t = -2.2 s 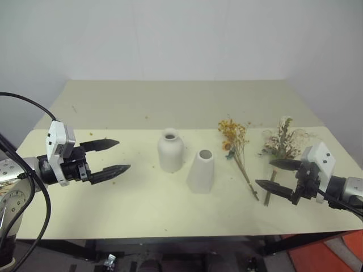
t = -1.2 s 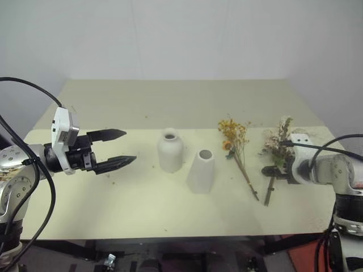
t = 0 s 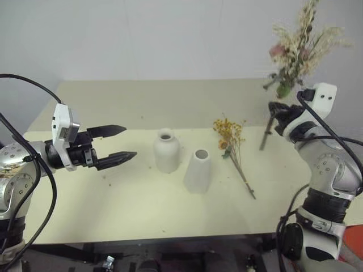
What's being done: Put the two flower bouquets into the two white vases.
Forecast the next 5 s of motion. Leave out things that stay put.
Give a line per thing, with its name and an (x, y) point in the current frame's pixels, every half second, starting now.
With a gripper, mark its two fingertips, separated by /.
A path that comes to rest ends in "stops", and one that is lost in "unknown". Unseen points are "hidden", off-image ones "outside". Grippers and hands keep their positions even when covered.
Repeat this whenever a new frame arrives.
pink and cream flower bouquet: (294, 62) (225, 30) (187, 30) (175, 39) (167, 45) (160, 51) (153, 54) (151, 56) (145, 58) (138, 63) (133, 71)
left gripper: (127, 129)/(137, 153) (129, 125)/(139, 149) (130, 120)/(140, 145) (131, 116)/(141, 140) (130, 117)/(140, 140) (128, 118)/(138, 142) (126, 119)/(137, 142) (125, 119)/(136, 142) (126, 123)/(137, 145) stops
right gripper: (272, 103)/(269, 104) (203, 66)/(200, 68) (168, 72)/(165, 73) (160, 83)/(157, 86) (157, 90)/(154, 92) (154, 95)/(151, 97) (151, 98)/(147, 100) (150, 100)/(146, 102) (147, 101)/(144, 104) (146, 106)/(142, 109) (147, 108)/(141, 114)

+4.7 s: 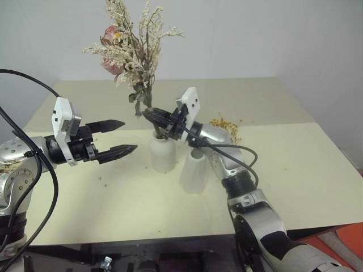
pink and cream flower bouquet: (135, 65) (132, 75) (128, 85) (138, 92) (143, 93) (135, 95) stops
yellow flower bouquet: (230, 148) (230, 148) (230, 148) (230, 148) (230, 148) (230, 148) (230, 148) (230, 148) (230, 148) (230, 147) (246, 103)
left gripper: (125, 123)/(138, 146) (125, 123)/(138, 146) (125, 123)/(138, 146) (125, 123)/(138, 146) (133, 126)/(143, 149) (145, 128)/(149, 155) (150, 134)/(149, 163) (152, 140)/(149, 170) (152, 145)/(151, 174) (152, 146)/(152, 176) (152, 143)/(153, 172)
right gripper: (145, 109)/(142, 113) (149, 107)/(140, 115) (153, 105)/(138, 118) (161, 103)/(145, 118) (185, 103)/(173, 124) (219, 120)/(206, 139) (230, 142)/(216, 157) (238, 154)/(223, 166) (239, 157)/(224, 169) (235, 161)/(228, 167) (239, 126)/(235, 129)

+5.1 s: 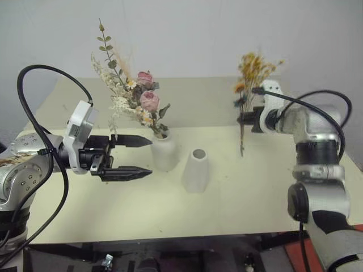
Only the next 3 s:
yellow flower bouquet: (250, 92) (268, 40) (241, 56) (228, 76) (219, 88) (214, 114) (207, 119)
left gripper: (153, 143)/(153, 172) (155, 141)/(154, 168) (155, 140)/(154, 167) (155, 140)/(154, 167) (155, 140)/(154, 167) (155, 142)/(154, 169) (138, 152)/(141, 176)
right gripper: (240, 117)/(237, 120) (234, 69)/(232, 71) (206, 101)/(204, 103) (198, 124)/(196, 126) (195, 134)/(193, 136) (205, 137)/(197, 149) (240, 150)/(235, 160)

